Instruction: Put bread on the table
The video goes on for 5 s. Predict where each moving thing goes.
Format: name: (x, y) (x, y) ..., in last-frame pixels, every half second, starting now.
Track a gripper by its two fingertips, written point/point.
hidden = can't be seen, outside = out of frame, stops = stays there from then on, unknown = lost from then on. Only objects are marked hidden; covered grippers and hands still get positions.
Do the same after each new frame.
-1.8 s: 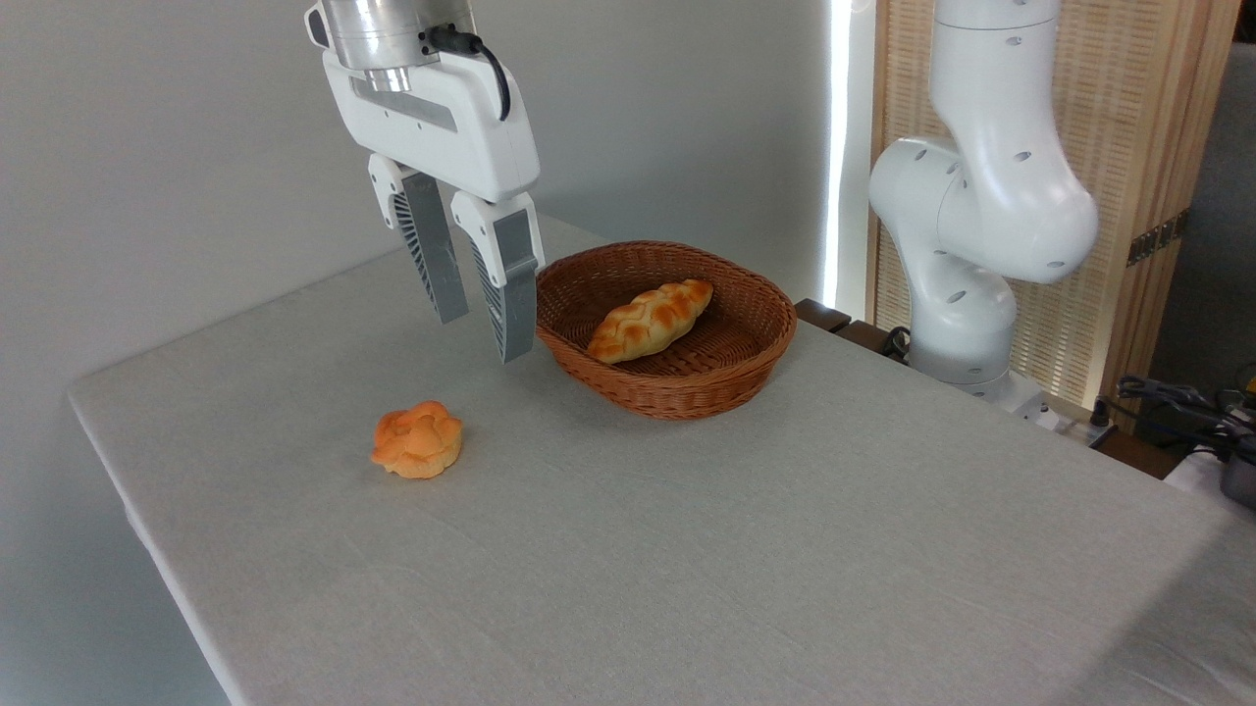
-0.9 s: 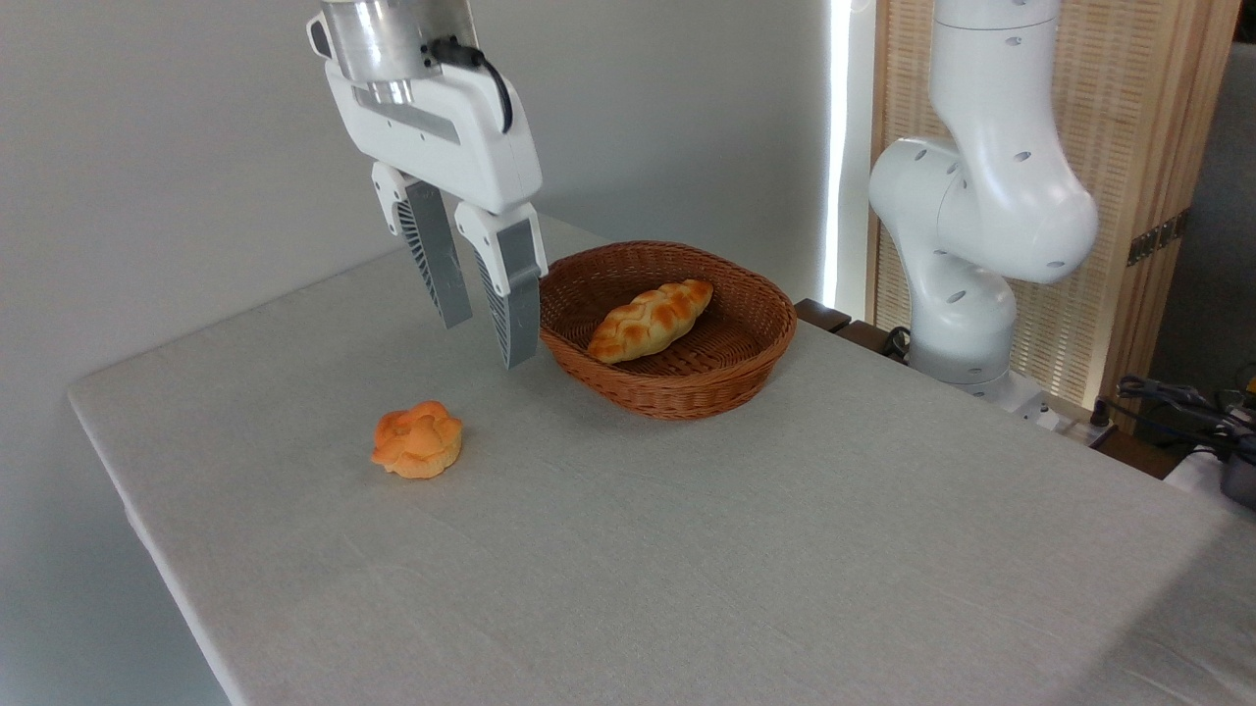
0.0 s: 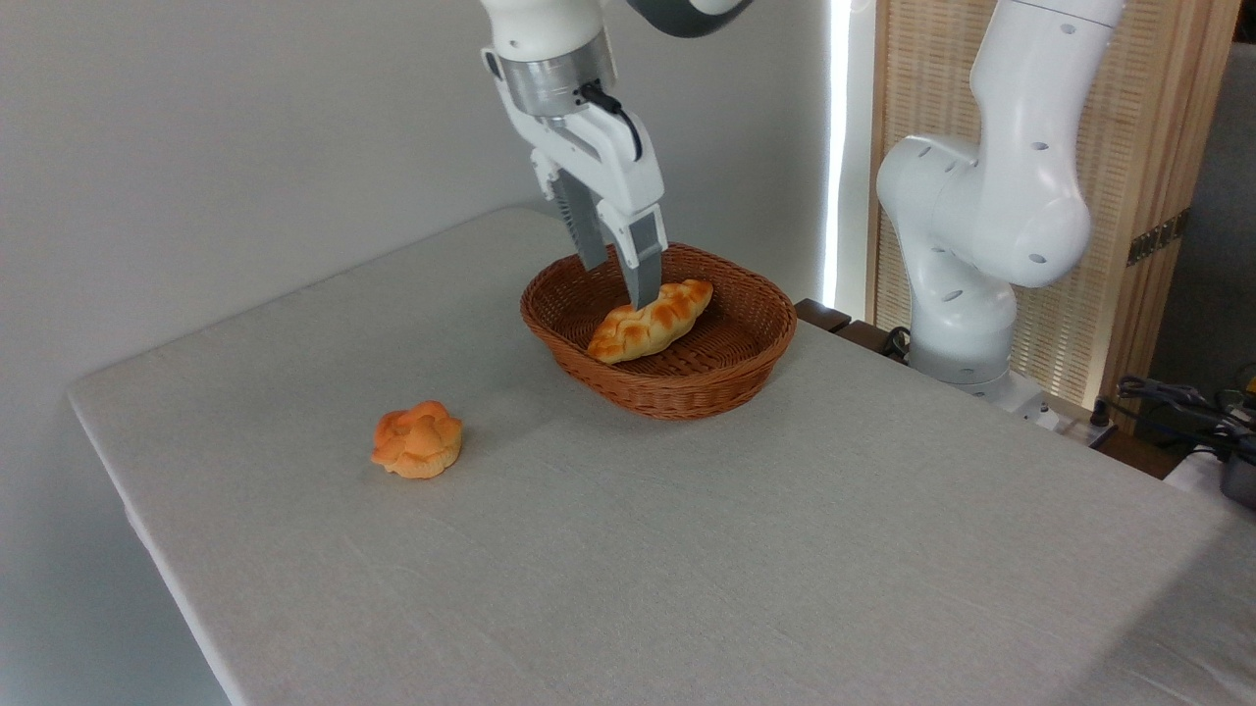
robot gripper: (595, 265)/(646, 304) (632, 280)/(677, 312) (629, 298)/(675, 333) (623, 300)/(670, 336) (616, 300)/(664, 334) (613, 294)/(662, 326) (620, 297)/(668, 328) (622, 308)/(671, 342) (632, 317)/(664, 342) (641, 317)/(661, 334) (646, 304)/(665, 320)

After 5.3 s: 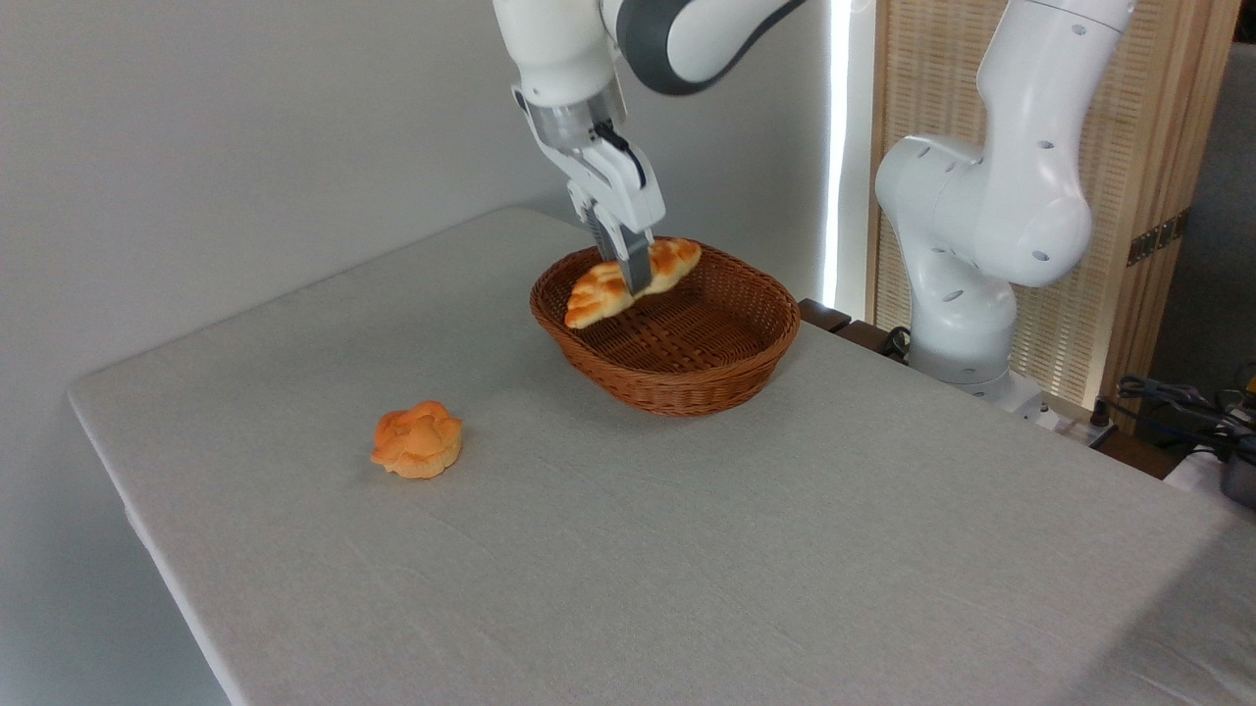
long braided bread: (632, 282) (544, 282) (504, 428) (491, 490) (475, 526) (481, 535) stops
robot gripper: (622, 277)/(642, 290) (538, 277)/(561, 292) (499, 416)/(528, 437) (481, 481)/(508, 502) (449, 443)/(500, 490) (453, 437)/(506, 481) (439, 312)/(492, 355) (456, 289)/(515, 335) (462, 301)/(529, 347) (438, 301)/(504, 346) (438, 312)/(504, 359)

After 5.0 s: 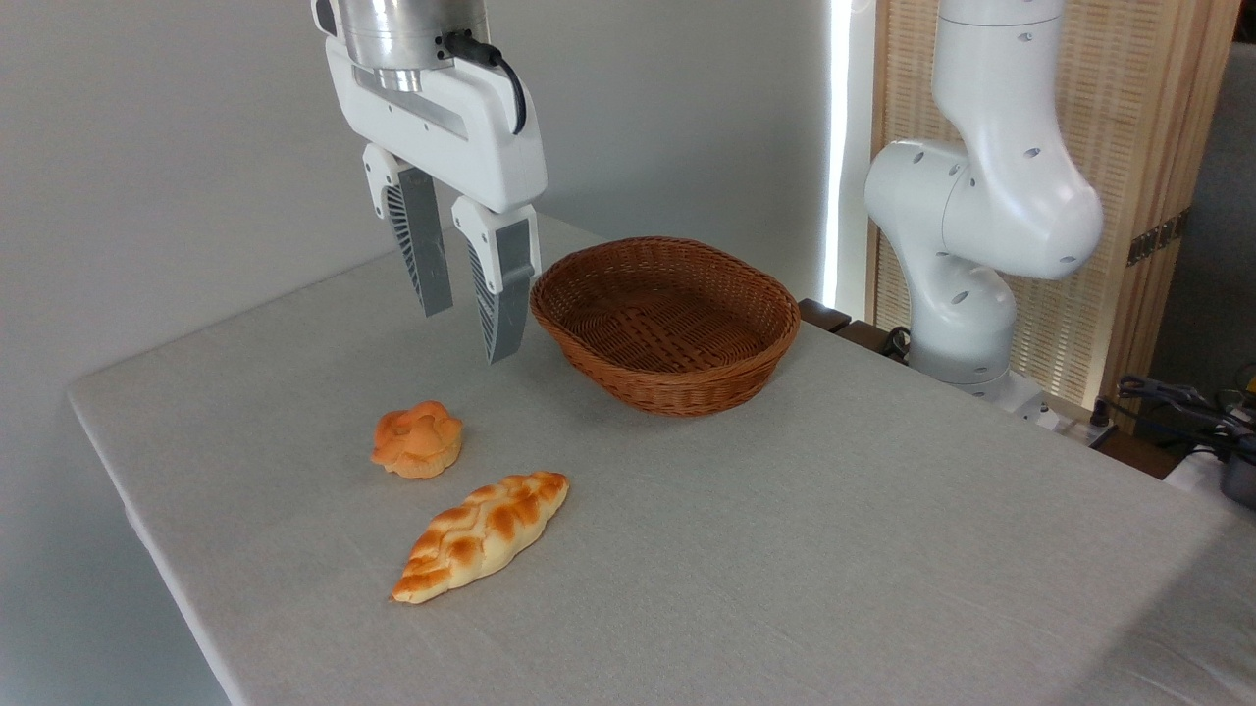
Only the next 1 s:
robot gripper: (438, 312)/(504, 359) (453, 331)/(516, 371) (455, 331)/(519, 371)

